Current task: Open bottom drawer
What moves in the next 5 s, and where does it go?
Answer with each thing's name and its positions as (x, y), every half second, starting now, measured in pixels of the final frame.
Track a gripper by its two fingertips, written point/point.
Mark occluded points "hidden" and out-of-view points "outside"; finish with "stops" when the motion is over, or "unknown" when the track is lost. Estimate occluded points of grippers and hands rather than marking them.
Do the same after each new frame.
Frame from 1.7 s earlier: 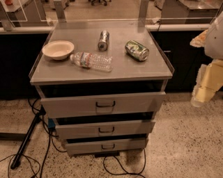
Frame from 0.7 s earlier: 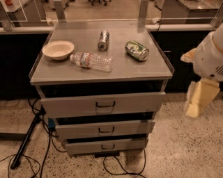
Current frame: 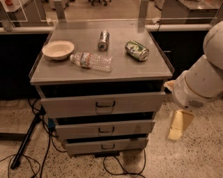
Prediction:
robot gripper with yellow fingers: (164, 85)/(171, 140) (163, 87)/(168, 142) (158, 94)/(163, 146) (153, 103)/(157, 151) (148, 111)/(152, 157) (144, 118)/(148, 163) (143, 123)/(146, 167) (140, 129)/(143, 172) (139, 133)/(141, 175) (139, 136)/(140, 176) (137, 140)/(138, 177)

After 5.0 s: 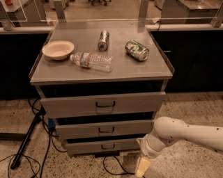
robot gripper with yellow fingers: (137, 140)/(138, 177) (136, 141)/(137, 177) (136, 142)/(137, 177) (135, 143)/(135, 177) (132, 143)/(132, 177) (131, 142)/(129, 176) (129, 141)/(127, 173) (128, 141)/(126, 171) (126, 142)/(123, 172) (123, 140)/(119, 169) (122, 139)/(117, 168)

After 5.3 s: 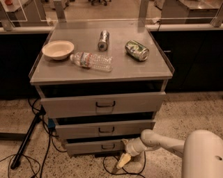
grey drawer with black handle: (107, 146) (107, 146) (107, 146) (107, 147) (107, 148) (107, 150) (107, 153) stops
robot gripper with yellow fingers: (122, 140)/(117, 168) (119, 139)/(115, 166) (117, 137)/(113, 163) (117, 140)/(114, 168) (117, 142)/(115, 171) (120, 146)/(118, 173) (124, 154)/(126, 177) (123, 153)/(125, 177) (123, 151)/(123, 177) stops

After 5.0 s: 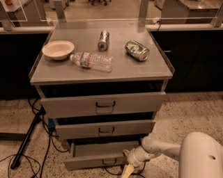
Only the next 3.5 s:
grey drawer with black handle: (107, 153) (107, 154) (108, 155) (108, 155) (108, 155) (108, 155) (108, 156) (108, 159)
robot gripper with yellow fingers: (123, 151)/(123, 177) (124, 156)/(128, 177) (125, 157)/(129, 177) (125, 155)/(128, 177) (125, 154)/(127, 177) (125, 154)/(126, 177) (126, 155)/(126, 177) (128, 160)/(130, 177)

